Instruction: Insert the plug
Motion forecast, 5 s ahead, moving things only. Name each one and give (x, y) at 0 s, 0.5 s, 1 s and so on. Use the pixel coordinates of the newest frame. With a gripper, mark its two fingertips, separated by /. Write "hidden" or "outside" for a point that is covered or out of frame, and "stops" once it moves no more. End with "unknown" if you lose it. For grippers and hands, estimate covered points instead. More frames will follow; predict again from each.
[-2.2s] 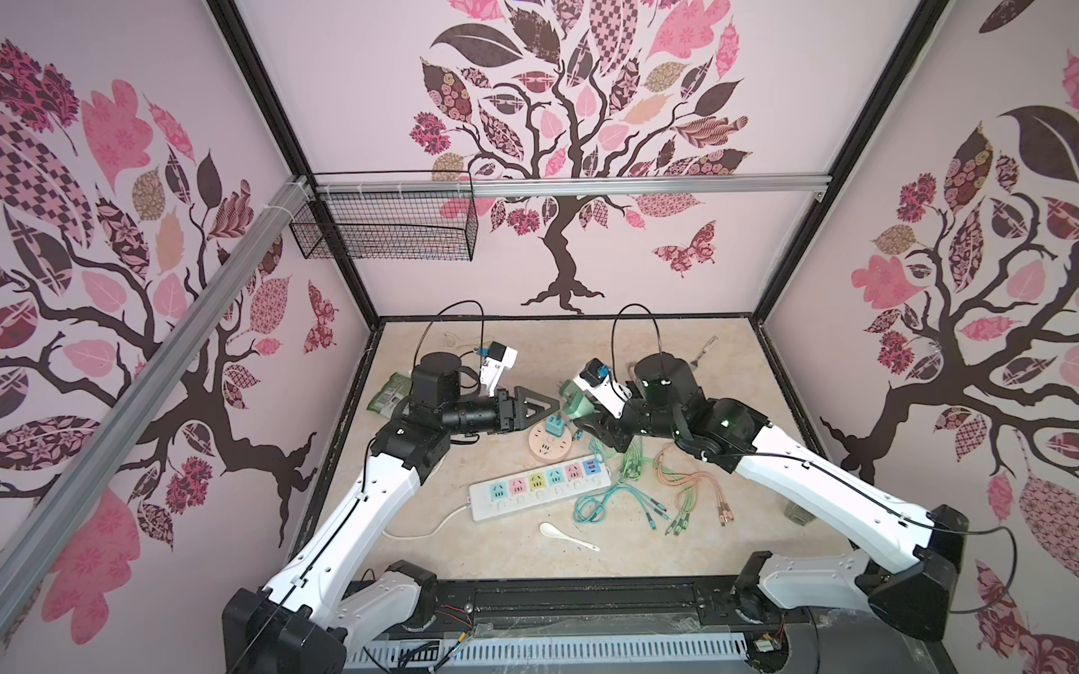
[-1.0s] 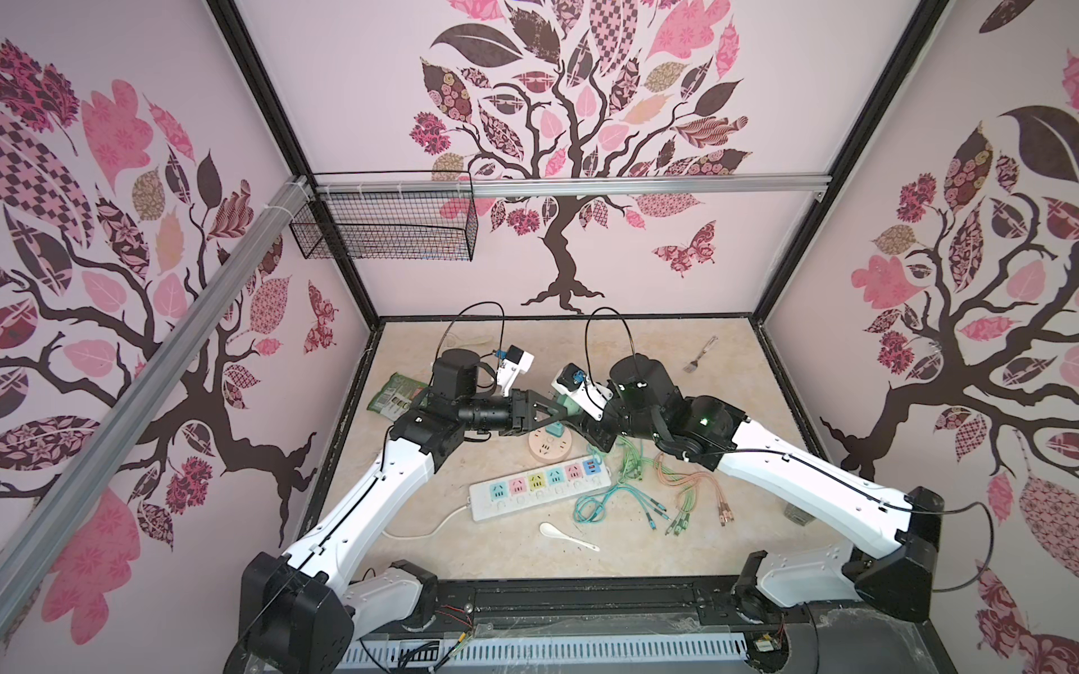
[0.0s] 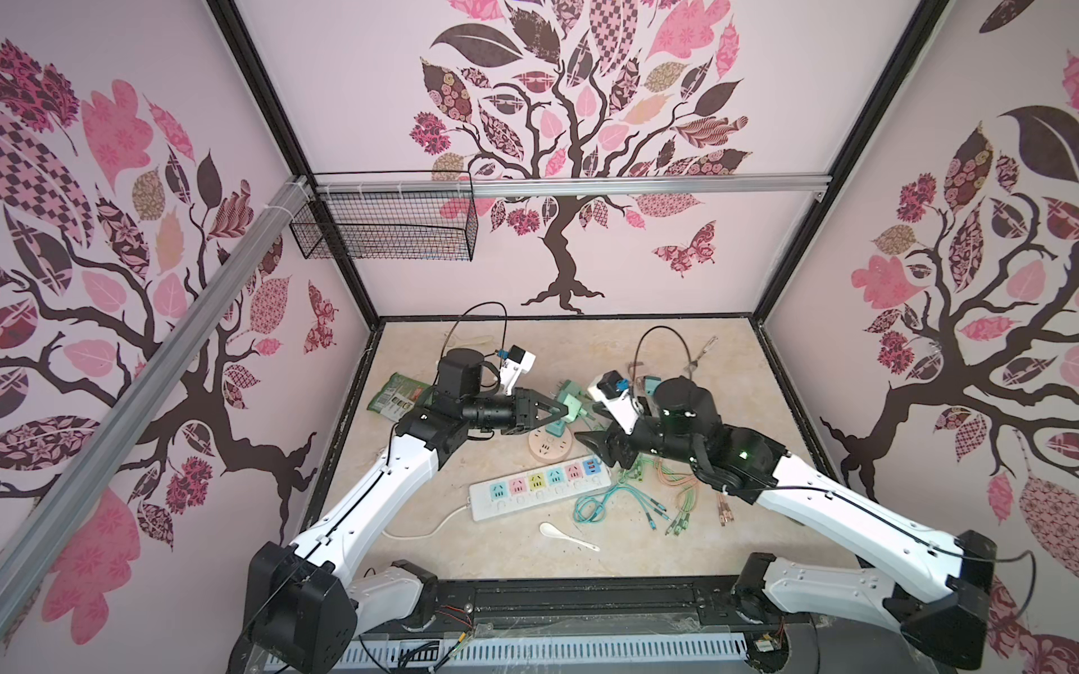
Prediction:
light green plug: (570, 406) (569, 390) (571, 382) stops
robot's left gripper: (560, 413)/(565, 411) (560, 394)/(564, 394) (564, 391)/(566, 395) (567, 388)/(570, 394) (565, 384)/(568, 391) (564, 387)/(568, 393) (564, 389)/(567, 395) (565, 390)/(568, 397) (568, 390)/(570, 397) (566, 395)/(570, 405) (540, 410)/(553, 426)
robot's right gripper: (576, 434)/(593, 409) (583, 427)/(591, 409) (581, 407)/(579, 396) (583, 397)/(581, 388) (578, 391)/(578, 383) (571, 394)/(573, 386) (574, 388)/(574, 380) (573, 386)/(572, 378) (569, 387)/(567, 380) (568, 389)/(569, 383) (575, 382)/(580, 377)

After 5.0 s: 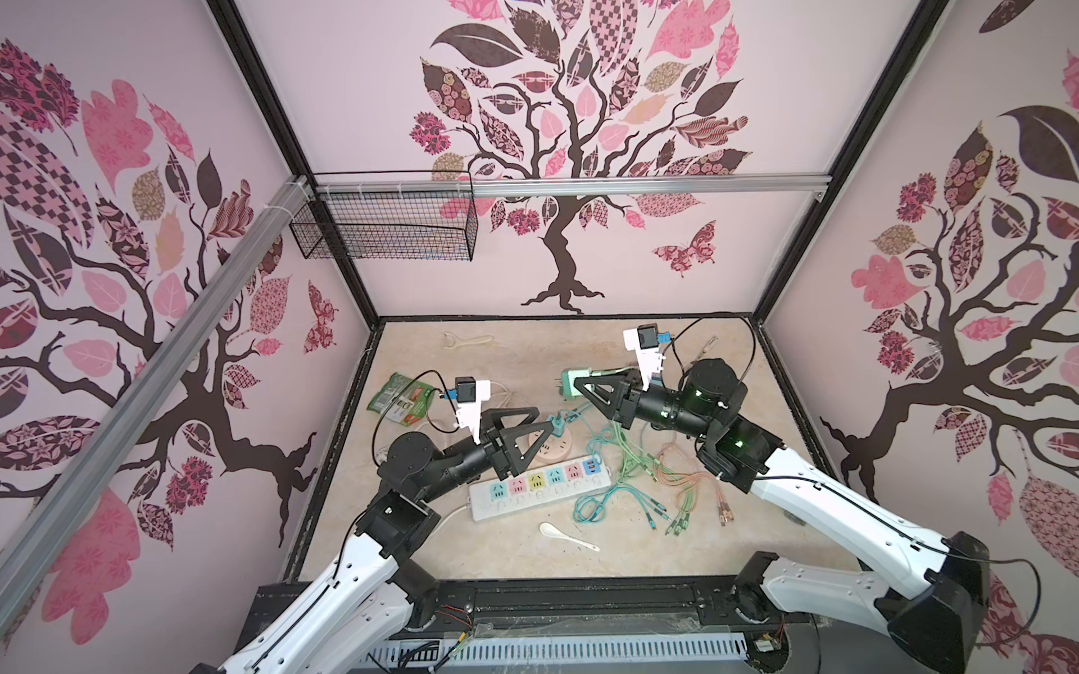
light green plug: (578, 381) (586, 363) (577, 377) (558, 403) (558, 425) (555, 430) (551, 431) (551, 433) hidden hidden hidden
robot's left gripper: (538, 411)/(552, 426) (507, 423)/(530, 429) (489, 435)/(512, 433) (496, 446)/(520, 440) (504, 452)/(525, 445) (512, 443)/(528, 438) (522, 441)/(534, 437) stops
robot's right gripper: (576, 381)/(581, 376) (585, 362)/(592, 358) (572, 377)/(578, 373) (554, 405)/(560, 399) (554, 433)/(561, 425) (551, 438)/(558, 430) (549, 442)/(556, 434) stops

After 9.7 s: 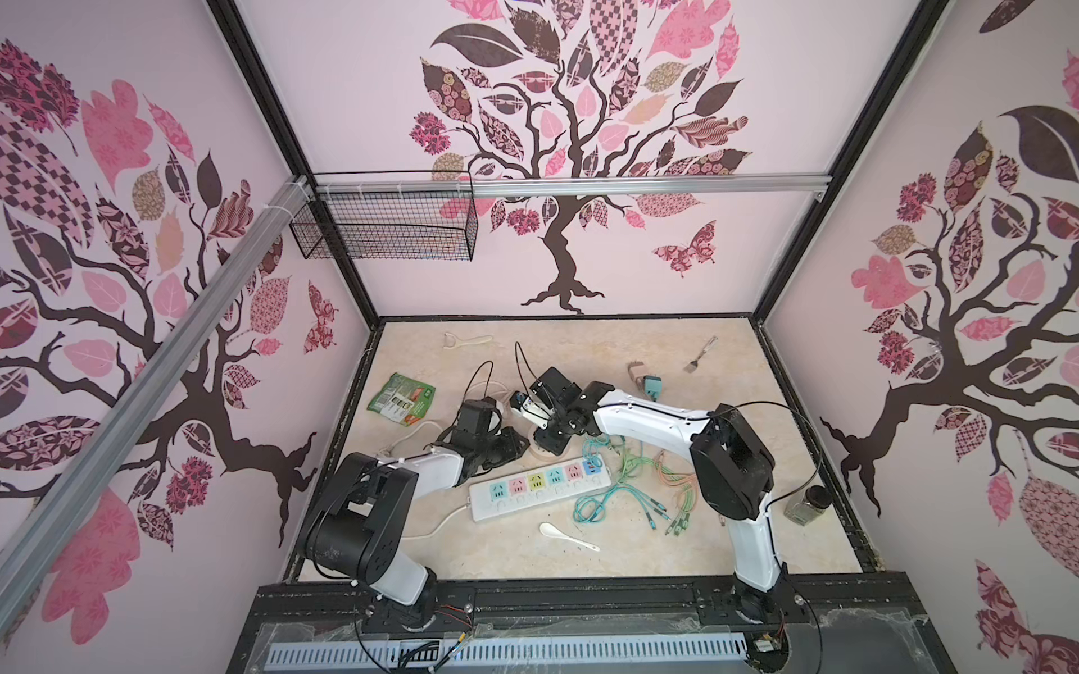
robot's left gripper: (521, 445)/(528, 442) (514, 438)/(521, 434) (497, 435)/(509, 429) (480, 436)/(494, 428) (480, 436)/(494, 428) (480, 437)/(493, 428) (475, 437)/(491, 427) stops
robot's right gripper: (542, 443)/(548, 433) (542, 445)/(547, 435) (535, 442)/(541, 433) (525, 448)/(532, 436) (524, 463)/(538, 440) (524, 471)/(541, 443) (531, 492)/(542, 467) (570, 398)/(588, 385) (578, 398)/(600, 382) (570, 397)/(591, 381) (566, 397)/(584, 385)

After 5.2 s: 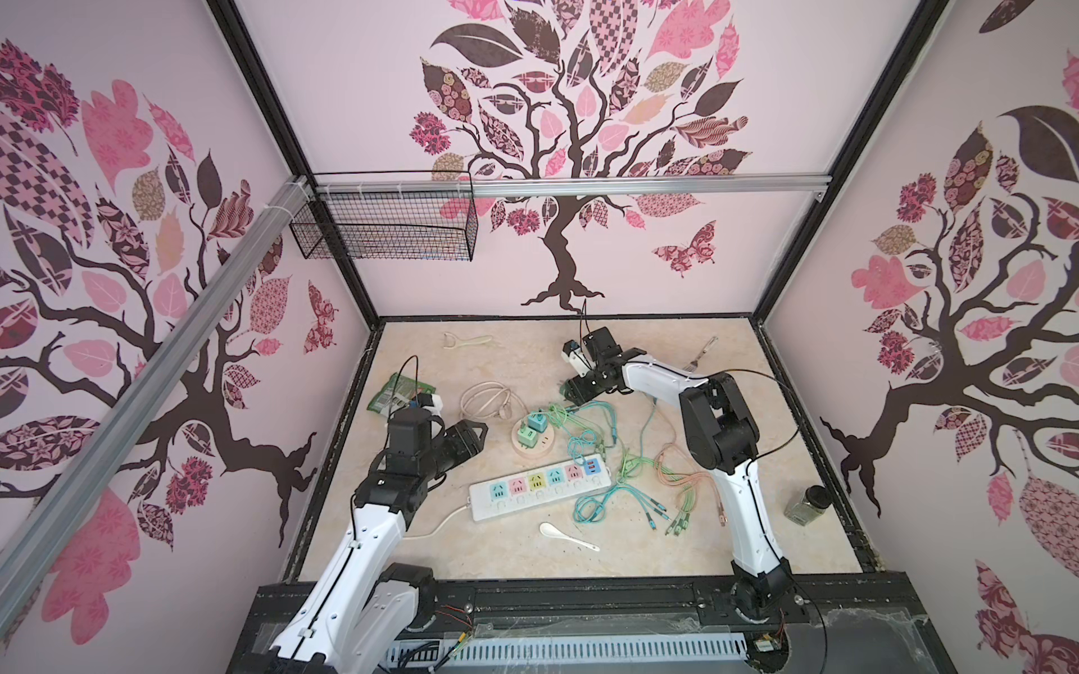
light green plug: (570, 391) (571, 388) (583, 355) (591, 332) (591, 324) (589, 325) (581, 384) (562, 415) (550, 427) stops
robot's left gripper: (466, 438)/(486, 427) (467, 439)/(486, 427) (467, 438)/(486, 427) (466, 440)/(486, 428) (471, 437)/(489, 426) (486, 416)/(503, 408) (510, 418)/(522, 416) (527, 427)/(538, 425) (529, 428)/(538, 425) stops
robot's right gripper: (565, 397)/(583, 386) (570, 394)/(581, 387) (579, 373)/(592, 365) (595, 334)/(610, 326) (605, 303)/(622, 293) (585, 340)/(600, 326) (579, 401)/(591, 386) (556, 432)/(565, 413) (546, 444)/(554, 425) (539, 452)/(547, 431) (540, 443)/(549, 422)

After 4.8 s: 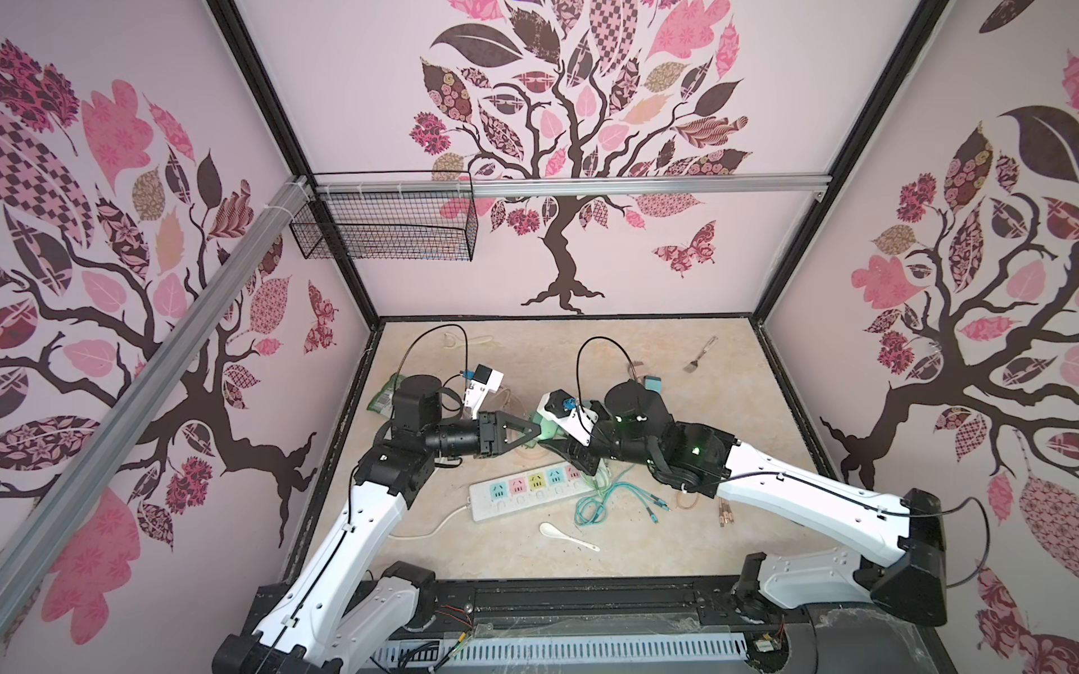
light green plug: (546, 426) (545, 420) (543, 413) (554, 411) (554, 411) (551, 413) (552, 415) (557, 408) (546, 388) (511, 341) (478, 299)
robot's left gripper: (534, 434)/(539, 431) (532, 431)/(537, 430) (535, 418)/(538, 418) (552, 418)/(554, 423) (549, 418)/(551, 423) (546, 422)/(548, 428) (543, 427)/(548, 436) (512, 444)/(525, 446) (464, 486)/(483, 475) (451, 497)/(471, 481) (446, 502)/(465, 484)
robot's right gripper: (539, 443)/(548, 422) (544, 449)/(560, 419) (575, 450)/(582, 430) (567, 438)/(566, 423) (561, 427)/(559, 416) (556, 413)/(555, 407) (554, 416)/(555, 411) (562, 412)/(567, 405) (552, 384)/(559, 375) (534, 324)/(542, 314) (476, 296)/(484, 286)

